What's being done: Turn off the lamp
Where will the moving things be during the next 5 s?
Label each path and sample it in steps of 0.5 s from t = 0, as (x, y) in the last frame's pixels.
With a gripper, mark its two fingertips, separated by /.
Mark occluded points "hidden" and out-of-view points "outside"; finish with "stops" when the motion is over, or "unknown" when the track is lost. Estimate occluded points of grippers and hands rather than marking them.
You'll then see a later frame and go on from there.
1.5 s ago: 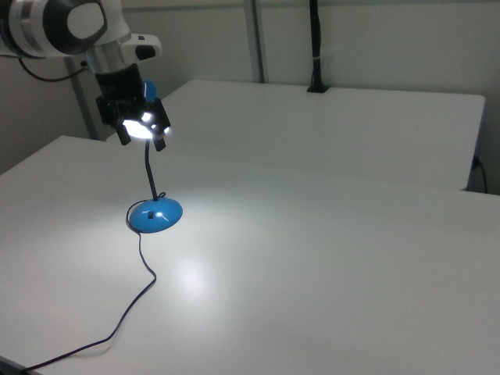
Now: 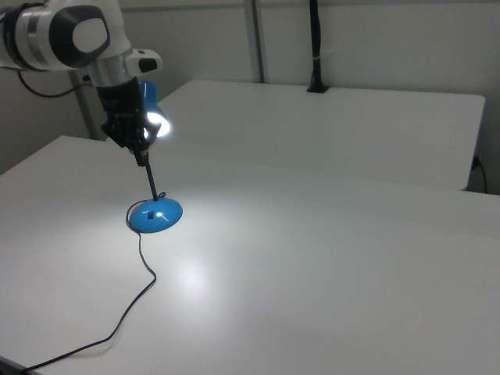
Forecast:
gripper: (145, 165)/(144, 165) (143, 193)/(143, 193) (152, 211)/(152, 211) (154, 218)/(154, 218) (154, 218)/(154, 218) (153, 216)/(153, 216) (150, 216)/(150, 216) (150, 218)/(150, 218) (149, 224)/(148, 225) (128, 218)/(124, 218) (151, 172)/(132, 168)

